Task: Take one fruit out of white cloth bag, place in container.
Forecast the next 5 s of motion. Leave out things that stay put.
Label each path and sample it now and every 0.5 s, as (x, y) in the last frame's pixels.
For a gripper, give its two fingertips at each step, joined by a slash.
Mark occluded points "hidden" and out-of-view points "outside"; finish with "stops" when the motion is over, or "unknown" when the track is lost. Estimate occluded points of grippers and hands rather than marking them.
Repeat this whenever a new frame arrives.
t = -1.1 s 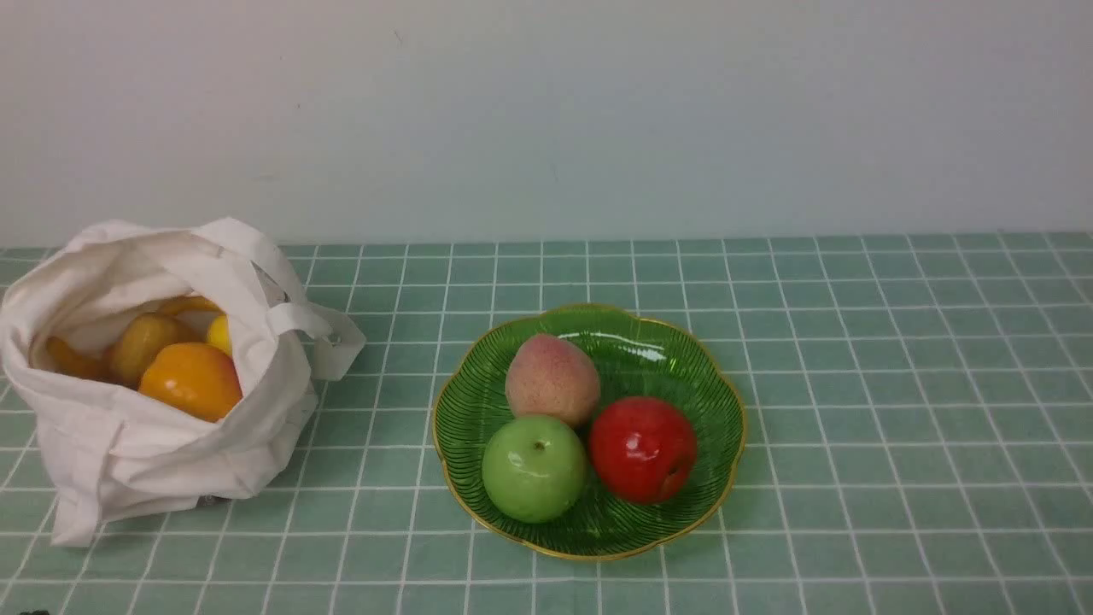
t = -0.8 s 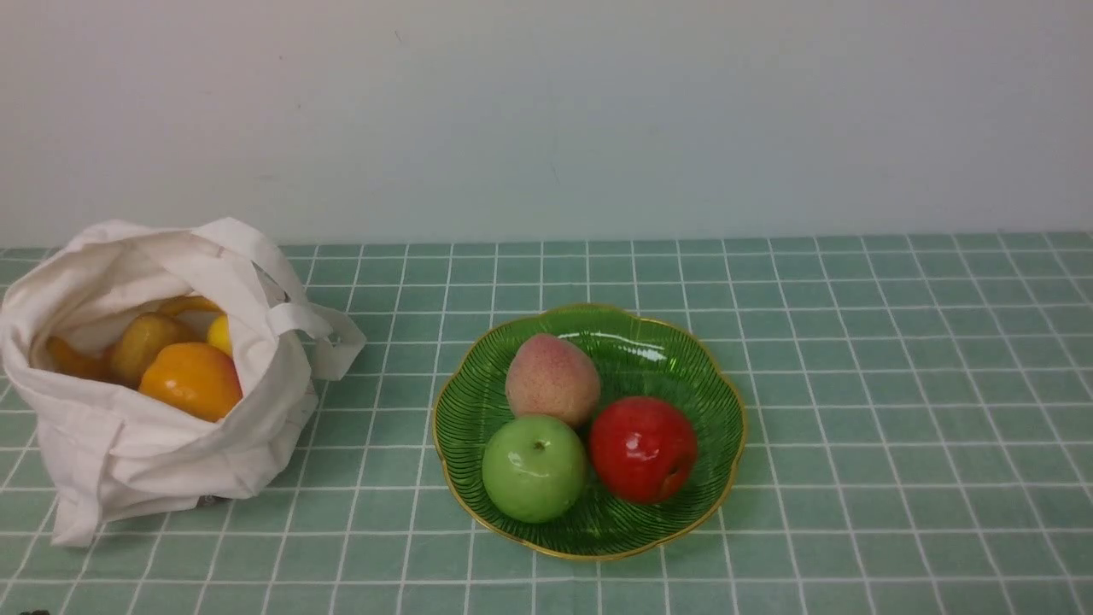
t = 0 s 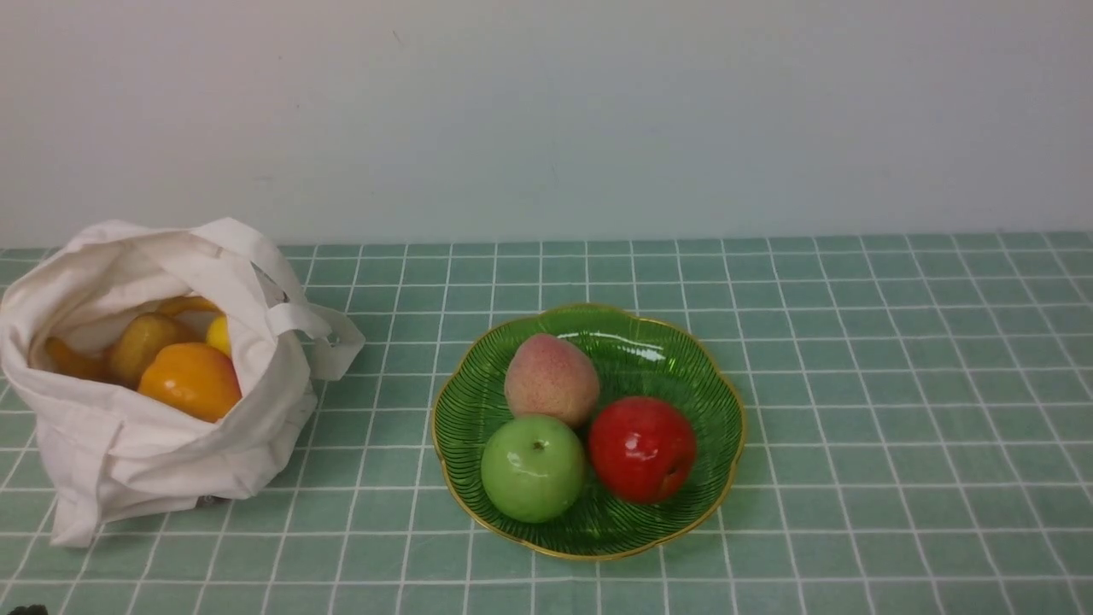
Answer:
orange-yellow pear: (193, 386) (193, 386) (193, 386) (193, 386) (193, 386) (193, 386) (191, 392) (158, 348) (338, 297) (527, 305) (602, 335)
brown kiwi: (149, 350) (149, 350) (149, 350) (149, 350) (149, 350) hidden hidden (186, 391) (195, 400) hidden hidden
robot's left gripper: outside outside (4, 319)/(4, 319) (183, 358)/(183, 358) (174, 334)/(193, 336) (144, 363)/(227, 371) (157, 381)/(233, 388) (112, 321)/(196, 329) (273, 242)/(357, 268) (582, 222)/(654, 258) (602, 302)/(665, 336)

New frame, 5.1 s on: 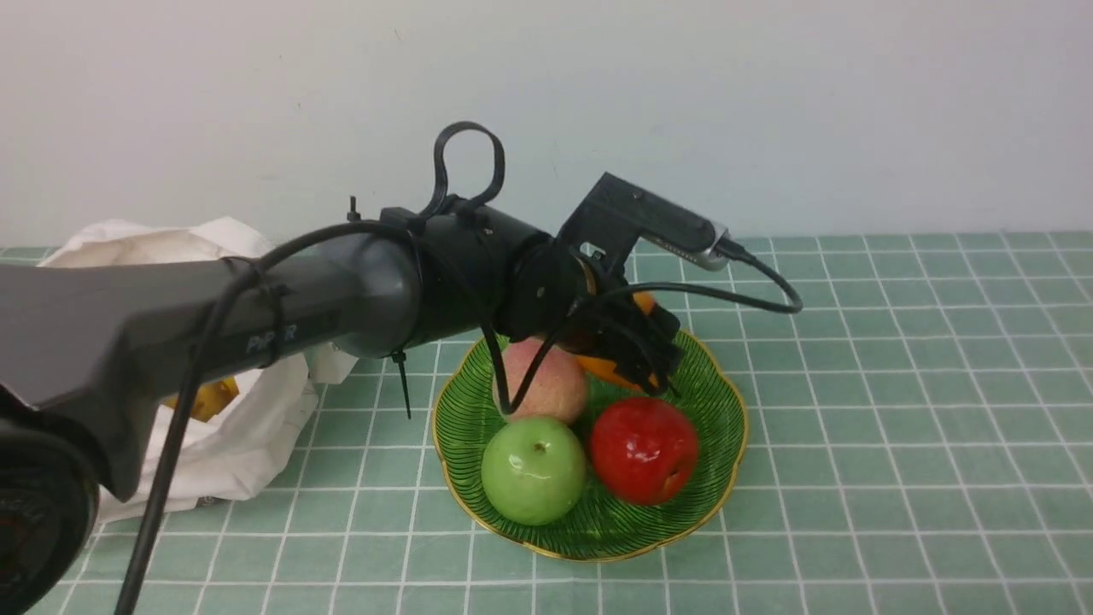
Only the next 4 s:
robot's left gripper: (601, 315)/(663, 348) (584, 301)/(654, 347) (436, 43)/(438, 44) outside outside outside outside stops

